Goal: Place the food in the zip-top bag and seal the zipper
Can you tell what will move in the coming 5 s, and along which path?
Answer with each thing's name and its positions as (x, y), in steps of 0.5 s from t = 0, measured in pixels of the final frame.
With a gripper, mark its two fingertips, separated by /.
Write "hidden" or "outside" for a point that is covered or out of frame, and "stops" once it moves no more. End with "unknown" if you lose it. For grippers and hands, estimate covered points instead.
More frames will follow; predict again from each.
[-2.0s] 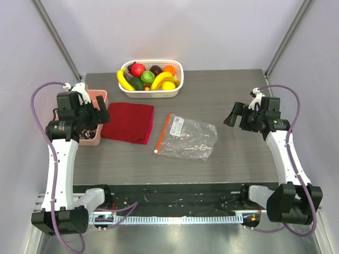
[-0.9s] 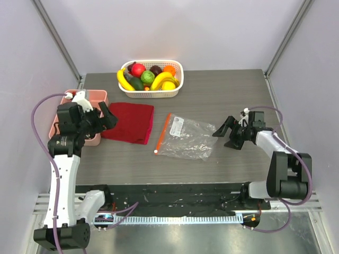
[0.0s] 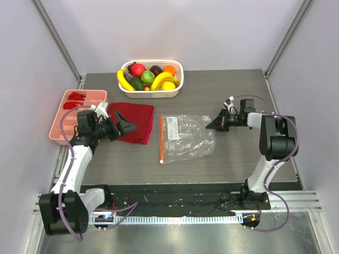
clear zip-top bag with orange zipper: (187, 138) (187, 136) (180, 127) (177, 122) (175, 127) (173, 128) (159, 128) (153, 130) (153, 130) (154, 129) (155, 122)
robot's left gripper: (127, 133)/(136, 126) (131, 137)/(138, 131) (137, 138)/(144, 134) (141, 132)/(147, 129) (139, 119)/(146, 123) (144, 122)/(144, 122) (139, 122)/(139, 122) (130, 124)/(130, 124) (128, 125)/(128, 125) (128, 124)/(128, 124) (126, 125)/(128, 114)
robot's right gripper: (206, 128)/(206, 128) (206, 122)/(206, 122) (199, 116)/(199, 116) (194, 111)/(194, 111) (191, 116)/(191, 116) (188, 115)/(188, 115) (200, 77)/(209, 81) (181, 112)/(195, 103) (149, 141)/(158, 128) (147, 139)/(154, 128) (154, 128)/(154, 128)

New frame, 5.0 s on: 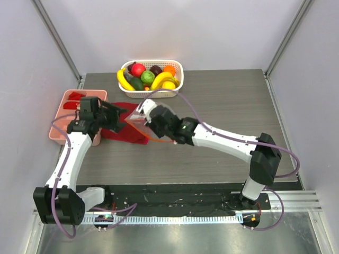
clear zip-top bag with orange zipper: (154, 123) (189, 99) (205, 105) (202, 108) (200, 102) (200, 101) (201, 101) (198, 100) (188, 96) (183, 95) (185, 94)
single yellow banana: (124, 80) (124, 80) (124, 80) (124, 80) (124, 80) (124, 80) (125, 80) (124, 70) (146, 52) (173, 69) (166, 80)
robot's left gripper: (125, 123)/(128, 110) (113, 89)/(124, 77) (122, 87)/(139, 87) (127, 73)/(142, 74) (114, 74)/(128, 70) (113, 83)/(125, 77) (118, 79)/(123, 77) (116, 70)/(120, 67) (137, 45)/(142, 45) (169, 65)/(175, 68) (159, 76)/(165, 75)
robot's right gripper: (155, 125)/(155, 125) (191, 97)/(191, 97) (198, 99)/(198, 99) (192, 101)/(192, 101) (190, 93)/(190, 93) (189, 93)/(189, 93) (190, 93)/(190, 93) (190, 92)/(190, 92) (182, 85)/(182, 85) (178, 82)/(178, 82) (179, 80)/(179, 80)

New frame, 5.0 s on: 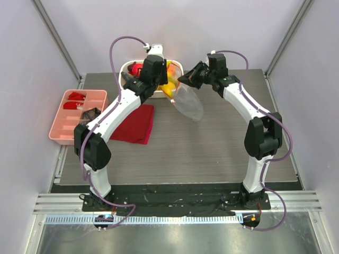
clear zip-top bag with orange zipper: (185, 94) (184, 94) (185, 94) (184, 86) (185, 87) (186, 86) (187, 86) (186, 86) (185, 88) (185, 90) (190, 92)
single yellow banana: (166, 80) (169, 83) (184, 97) (185, 101) (185, 101) (186, 101) (187, 101) (186, 101) (186, 101) (186, 102) (194, 104)
dark green avocado: (136, 85) (136, 85) (136, 85) (136, 85) (136, 85) (136, 85) (136, 84) (136, 73) (164, 65) (182, 73) (196, 89)
robot's left gripper: (159, 75)/(165, 75) (162, 81)/(168, 81) (160, 82)/(176, 81) (127, 66)/(141, 62) (127, 78)/(139, 73) (128, 85)/(139, 79) (131, 87)/(139, 81) (129, 79)/(136, 74) (168, 58)/(177, 60) (176, 68)/(187, 74) (161, 63)/(177, 65)
robot's right gripper: (179, 80)/(179, 80) (179, 80)/(179, 80) (179, 83)/(179, 83) (187, 77)/(187, 77) (190, 79)/(190, 79) (192, 77)/(192, 77) (193, 77)/(193, 77) (192, 78)/(192, 78) (188, 78)/(188, 78) stops

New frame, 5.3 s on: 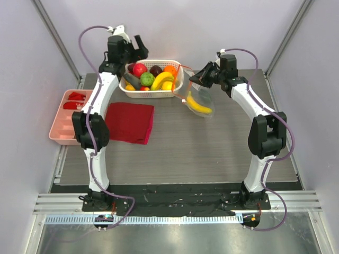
single yellow banana: (198, 105) (198, 105) (198, 105) (198, 105) (198, 105) (195, 106) (191, 107) stops
dark green avocado: (204, 97) (204, 97) (204, 97) (204, 97) (205, 97) (203, 97) (197, 97) stops
large red apple: (140, 70) (140, 70) (140, 70) (140, 66) (150, 56) (182, 80) (192, 98) (196, 99) stops
bumpy round green fruit: (147, 79) (147, 79) (147, 79) (147, 79) (147, 79) hidden (147, 79) (147, 79) (147, 79) (150, 73) (174, 65)
robot's left gripper: (134, 55)/(149, 51) (132, 69)/(146, 63) (132, 74)/(147, 69) (133, 72)/(145, 68) (143, 54)/(156, 51) (172, 78)/(184, 77) (164, 76)/(177, 74) (142, 73)/(157, 71) (140, 79)/(155, 77) (142, 77)/(154, 75) (168, 59)/(180, 59)

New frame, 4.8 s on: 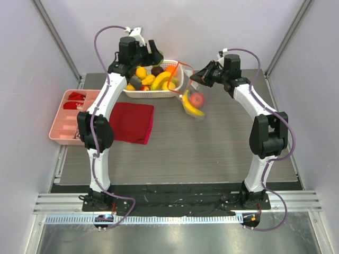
bumpy round green fruit: (156, 58) (184, 75) (187, 94) (188, 96) (189, 96) (189, 95) (189, 95) (189, 95) (185, 91) (183, 92) (182, 94)
grey toy fish: (132, 81) hidden (132, 81) (132, 81) (132, 81) (132, 81) (133, 81) (132, 70) (134, 57) (146, 52) (167, 58)
robot's left gripper: (151, 58)/(163, 57) (178, 74)/(191, 74) (163, 67)/(178, 67) (120, 69)/(132, 61) (123, 81)/(133, 72) (125, 81)/(134, 73) (128, 79)/(133, 75) (123, 64)/(128, 61) (124, 47)/(130, 44) (132, 35)/(139, 34) (158, 49)/(165, 47)

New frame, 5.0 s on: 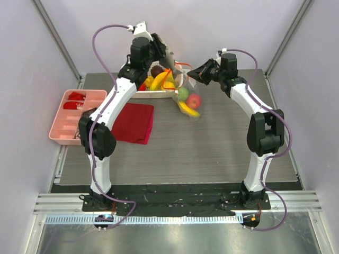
grey toy fish: (167, 57) (176, 74) (183, 88) (187, 95) (190, 94) stops
small red-orange fruit: (140, 86) hidden hidden hidden (140, 86) (140, 86) (140, 86) (137, 72) (169, 67) (183, 84) (180, 92)
robot's left gripper: (157, 47)/(163, 45) (167, 65)/(173, 62) (177, 78)/(183, 76) (170, 79)/(186, 76) (131, 59)/(144, 56) (135, 81)/(145, 83) (136, 82)/(144, 83) (133, 72)/(140, 73) (165, 54)/(172, 55) (178, 80)/(188, 81) (140, 66)/(154, 65)
robot's right gripper: (188, 74)/(188, 74) (189, 75)/(189, 75) (189, 76)/(189, 76) (191, 78)/(191, 78) (195, 77)/(195, 77) (195, 78)/(195, 78) (196, 78)/(196, 78) (196, 78)/(196, 78) (197, 80)/(197, 80) stops

